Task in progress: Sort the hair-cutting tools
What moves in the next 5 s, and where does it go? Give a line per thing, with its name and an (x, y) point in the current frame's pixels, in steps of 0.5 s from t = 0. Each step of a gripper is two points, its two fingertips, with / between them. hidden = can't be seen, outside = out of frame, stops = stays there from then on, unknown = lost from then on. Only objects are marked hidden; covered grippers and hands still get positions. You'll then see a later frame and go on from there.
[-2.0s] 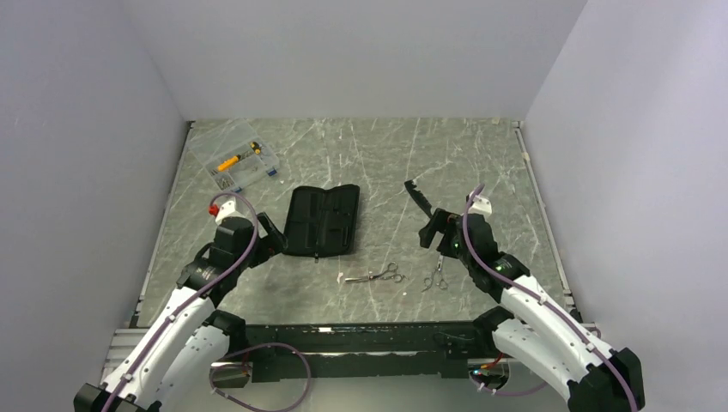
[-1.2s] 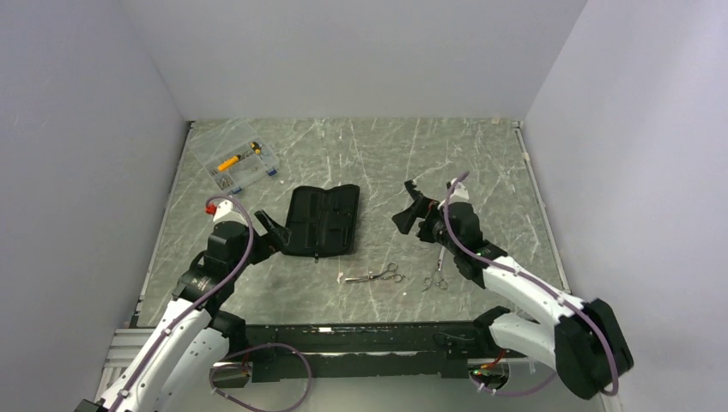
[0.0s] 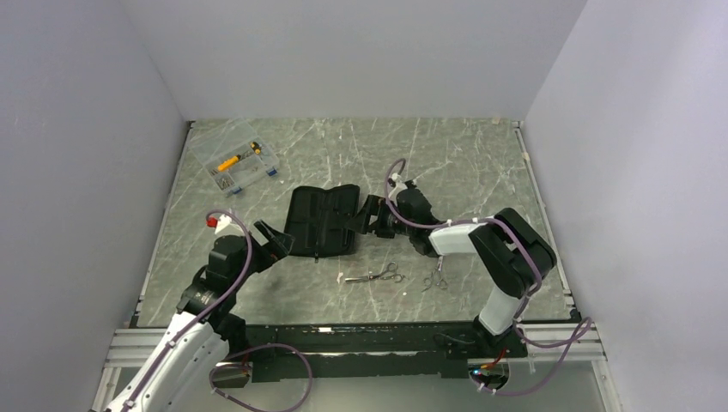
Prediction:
black zip case: (322, 221) (322, 221) (323, 221) (337, 224) (343, 229) (346, 233) (341, 232) (332, 231) stops
robot's left gripper: (269, 250)/(292, 236) (270, 254)/(292, 240) (270, 257)/(293, 243) (276, 260)/(298, 246) (290, 254)/(310, 244) (308, 250)/(317, 246) (315, 241)/(315, 241) (301, 243)/(301, 243) stops
robot's right gripper: (346, 226)/(365, 229) (338, 228)/(351, 230) (346, 233)/(350, 233) (363, 238)/(366, 239) (369, 243)/(372, 244) (372, 247)/(375, 248) (371, 248)/(376, 249) (399, 220)/(417, 224) (435, 255)/(453, 263) (437, 264)/(452, 269) (439, 260)/(442, 261)

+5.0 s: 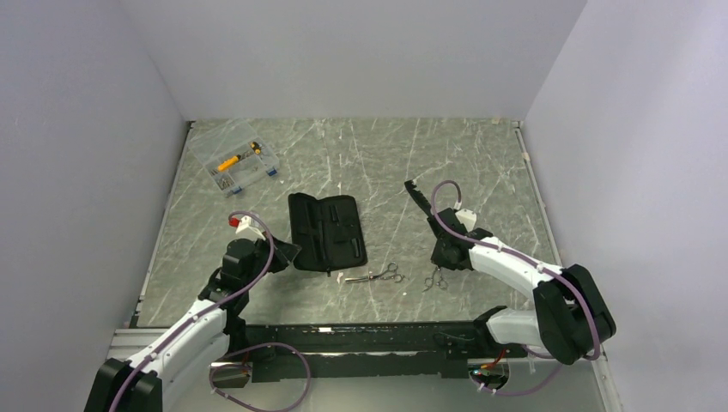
silver scissors: (437, 272) (437, 272) (422, 254) (383, 256) (366, 258) (360, 261) (354, 261) (350, 259) stops
robot's right gripper: (439, 260)/(442, 262) (437, 260)/(440, 261) (421, 243)/(424, 244) (375, 252)/(378, 252) (359, 261)/(362, 260) (353, 265)/(356, 264) (347, 263)/(350, 262) (344, 255)/(346, 254) (340, 252)/(344, 251) (340, 246)/(352, 244) (342, 268)/(354, 264)

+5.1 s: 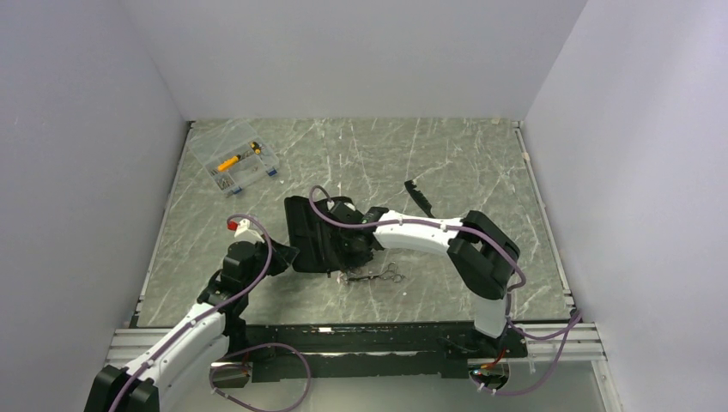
silver scissors: (347, 256) (350, 256) (350, 254) (349, 252) (348, 251) (347, 250) (344, 247) (342, 246) stops
robot's right gripper: (343, 270)/(355, 265) (342, 264)/(347, 262) (342, 257)/(349, 255) (344, 246)/(354, 243) (343, 252)/(349, 250) (343, 252)/(346, 251) (342, 246)/(344, 246) (339, 244)/(341, 243) (343, 241)/(352, 239) (348, 261)/(355, 259) (345, 257)/(350, 255)

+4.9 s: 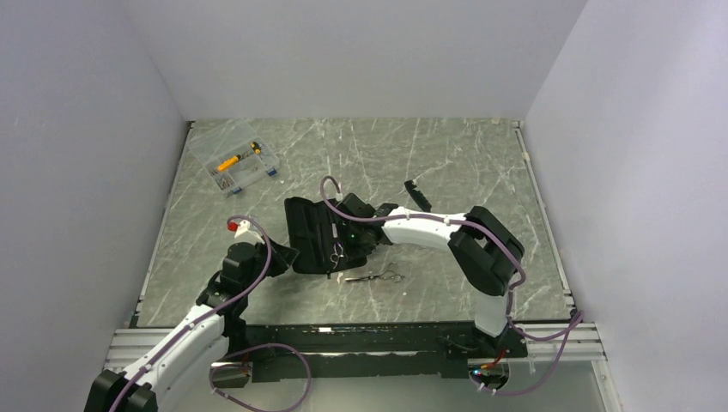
black comb: (424, 206) (424, 206) (424, 206) (424, 206) (424, 206) (424, 206) (424, 206) (424, 206) (424, 207) (421, 216) (415, 237)
robot's right gripper: (346, 259)/(351, 257) (345, 253)/(350, 252) (344, 249)/(349, 248) (343, 246)/(349, 244) (344, 241)/(355, 238) (372, 229)/(383, 229) (413, 206)/(425, 209) (424, 213)/(441, 217) (422, 211)/(434, 214) (421, 223)/(424, 223) (410, 244)/(414, 245)

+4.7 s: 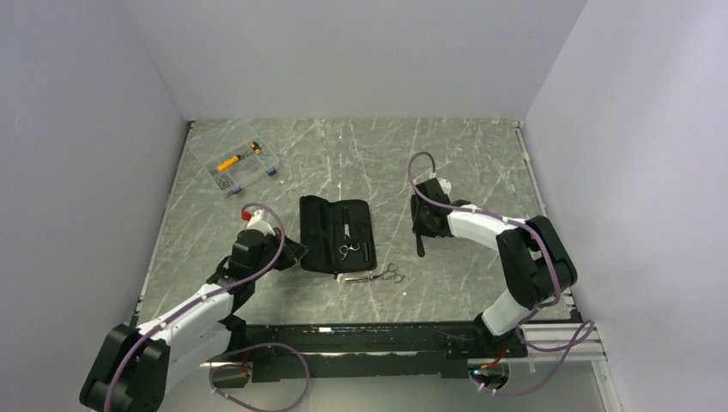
black comb: (417, 225) (412, 248) (406, 270) (407, 280) (409, 286) (410, 294) (410, 302) (411, 302) (408, 298) (381, 275) (345, 265)
robot's left gripper: (306, 248)/(306, 248) (305, 249)/(305, 249) (306, 248)/(306, 248) (306, 248)/(306, 248) (302, 250)/(306, 249) (297, 252)/(308, 247) (295, 252)/(306, 247) stops
robot's right gripper: (417, 232)/(420, 233) (407, 257)/(411, 258) (408, 280)/(412, 281) (418, 297)/(427, 300) (412, 295)/(423, 296) (407, 309)/(414, 309) (407, 321)/(421, 321) (409, 322)/(417, 322) (411, 318)/(416, 318) (381, 289)/(386, 288) (333, 276)/(337, 275)

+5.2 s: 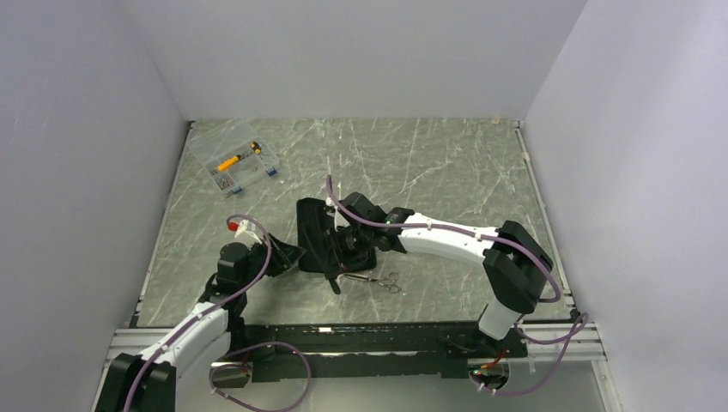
black comb: (326, 259) (330, 264) (334, 268) (331, 269) (328, 268) (324, 264) (320, 259) (317, 253) (315, 247) (315, 242) (315, 238)
robot's right gripper: (327, 275)/(331, 274) (325, 272)/(329, 271) (335, 284)/(339, 284) (333, 285)/(336, 285) (329, 285)/(333, 285) (324, 281)/(327, 281) (321, 276)/(325, 277) (316, 271)/(319, 272) (313, 262)/(316, 263) (309, 252)/(312, 253) (310, 245)/(312, 246)

